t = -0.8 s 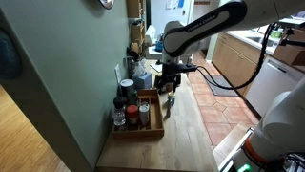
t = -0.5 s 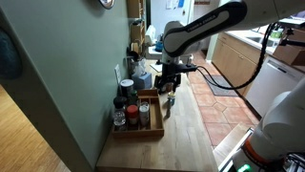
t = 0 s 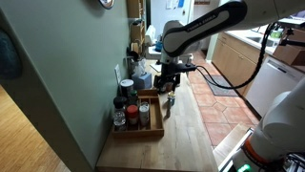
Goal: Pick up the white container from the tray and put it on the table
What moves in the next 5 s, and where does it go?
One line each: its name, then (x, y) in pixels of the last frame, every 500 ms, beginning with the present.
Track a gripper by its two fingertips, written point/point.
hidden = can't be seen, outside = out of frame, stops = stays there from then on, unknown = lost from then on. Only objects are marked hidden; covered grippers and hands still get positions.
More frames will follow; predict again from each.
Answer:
white spice container: (144, 115) (144, 115) (144, 115) (144, 115) (144, 115) (144, 115) (144, 115) (147, 106) (153, 93) (160, 80) (166, 82)
gripper: (173, 91)/(160, 94) (163, 94)/(148, 99) (157, 99)/(143, 105) (153, 104)/(140, 112) (149, 104)/(138, 112) (148, 107)/(141, 113) (147, 108)/(142, 113) (150, 102)/(144, 107) (157, 79)/(149, 83) (165, 71)/(156, 73) (171, 75)/(163, 75)

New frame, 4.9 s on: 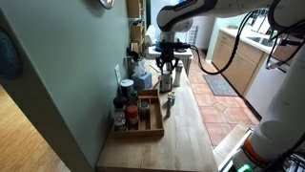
white spice container: (166, 82) (168, 82) (172, 81) (176, 81) (179, 81) (179, 84) (179, 87) (178, 87) stops
gripper: (171, 74)/(163, 75) (174, 76)/(166, 75) (173, 75)/(166, 75) (179, 74)/(172, 73) (185, 77)/(178, 76) (185, 82)/(178, 81) (184, 83)/(177, 82) (181, 83)/(175, 82) (182, 82)/(172, 80) (186, 79)/(174, 79) (189, 73)/(178, 75)

